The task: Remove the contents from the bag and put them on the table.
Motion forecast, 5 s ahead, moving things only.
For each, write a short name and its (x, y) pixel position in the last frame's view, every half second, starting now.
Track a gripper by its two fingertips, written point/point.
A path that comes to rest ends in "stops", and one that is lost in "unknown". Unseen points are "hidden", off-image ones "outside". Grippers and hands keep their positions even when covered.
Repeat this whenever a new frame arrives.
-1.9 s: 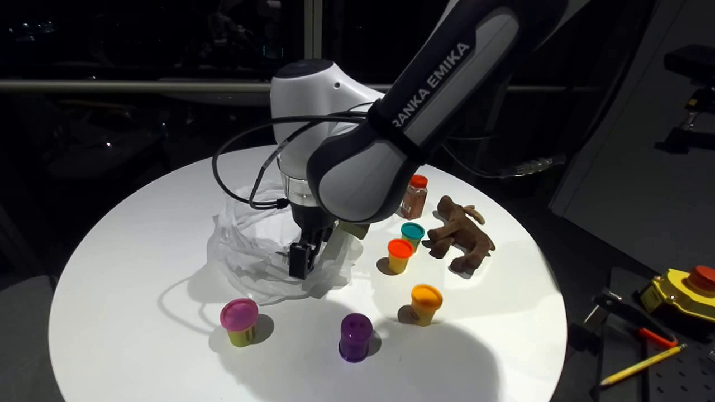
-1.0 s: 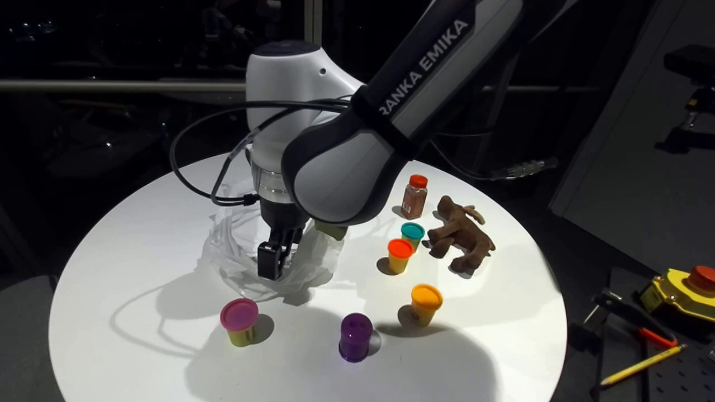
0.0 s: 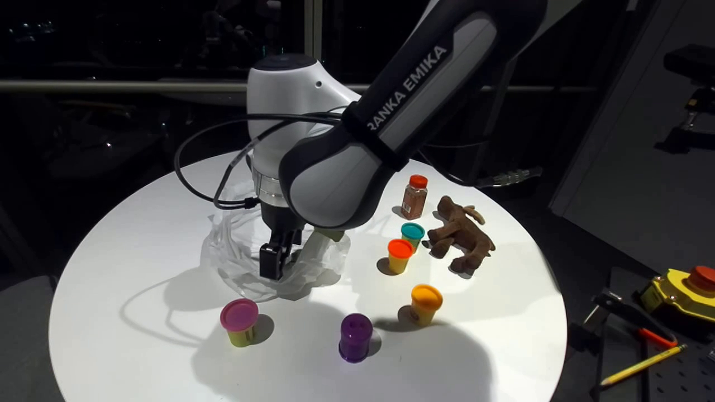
white plastic bag: (275, 242) (279, 240) (282, 239) (286, 229) (292, 214) (302, 198) (320, 194) (327, 208) (326, 229) stops
gripper: (295, 244)/(278, 279) (294, 246)/(279, 281) (291, 252)/(281, 274) (290, 241)/(279, 262) (290, 199)/(275, 217) (303, 173)/(287, 192) (328, 151)/(314, 175) (348, 205)/(333, 231) (315, 223)/(297, 244) (312, 216)/(284, 248) (315, 207)/(283, 234)

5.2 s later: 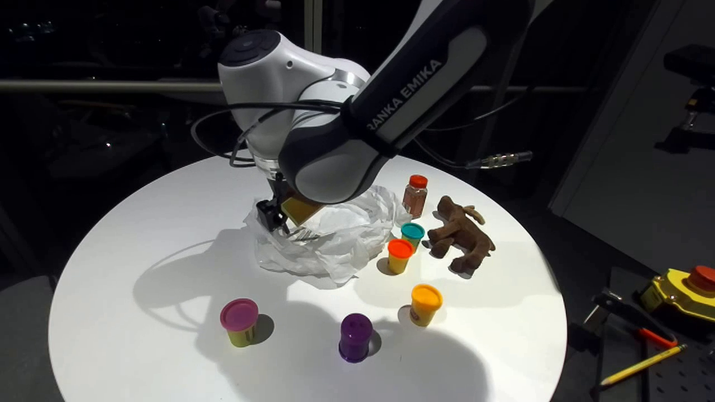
white labelled bottle: (302, 238) (302, 238) (302, 238) (302, 238) (302, 238) (303, 238) (305, 235) (310, 226) (321, 195) (319, 197) (311, 223)
gripper: (320, 203)/(287, 229) (314, 201)/(282, 226) (311, 211)/(280, 235) (312, 207)/(282, 231) (310, 216)/(281, 243) (306, 219)/(279, 243) (303, 225)/(287, 240) (310, 218)/(295, 233) (321, 174)/(303, 188) (320, 170)/(300, 187) (295, 218)/(273, 239)

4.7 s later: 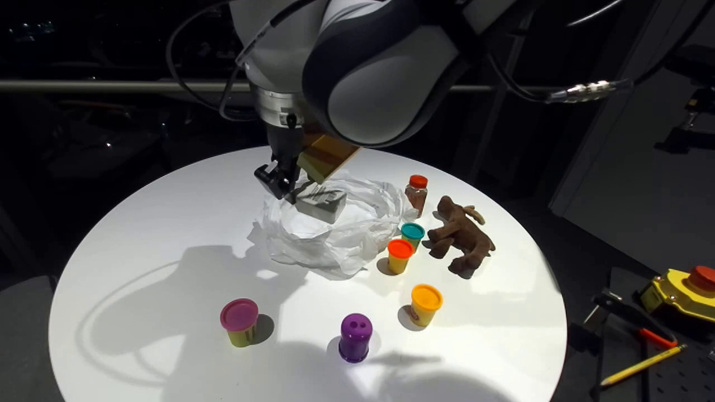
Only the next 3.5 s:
white labelled bottle: (316, 202) (308, 234) (299, 265) (294, 290) (296, 302) stops
gripper: (311, 181)/(291, 199) (289, 239)/(267, 262) (276, 262)/(253, 287) (290, 268)/(267, 291) (310, 248)/(272, 280) (349, 175)/(311, 201) (370, 174)/(339, 196) (380, 163)/(349, 188)

